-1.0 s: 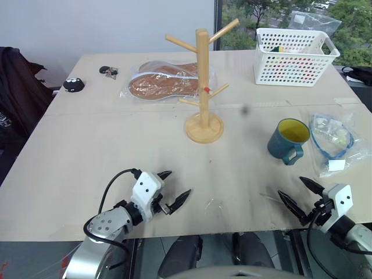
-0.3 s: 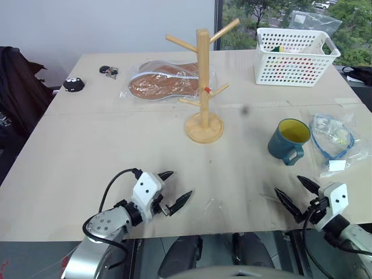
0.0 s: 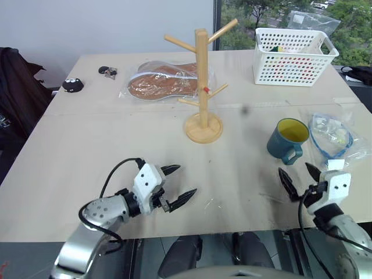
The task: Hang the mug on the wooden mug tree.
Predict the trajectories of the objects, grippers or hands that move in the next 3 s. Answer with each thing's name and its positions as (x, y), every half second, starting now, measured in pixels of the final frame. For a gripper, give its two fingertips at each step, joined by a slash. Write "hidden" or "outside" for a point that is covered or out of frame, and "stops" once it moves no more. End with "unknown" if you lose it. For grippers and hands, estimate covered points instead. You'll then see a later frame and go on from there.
teal mug with yellow interior: (288, 140) (288, 140) (285, 138) (271, 133) (252, 129) (218, 113) (206, 113)
left gripper: (181, 166)/(197, 188) (198, 148)/(207, 180) (201, 152)/(209, 185) (190, 146)/(204, 173) (178, 140)/(197, 159) (161, 131)/(184, 150) (158, 127)/(181, 148)
right gripper: (279, 167)/(305, 162) (285, 156)/(314, 157) (288, 153)/(318, 155) (279, 140)/(294, 138) (265, 125)/(269, 119) (230, 101)/(231, 95) (218, 97)/(220, 91)

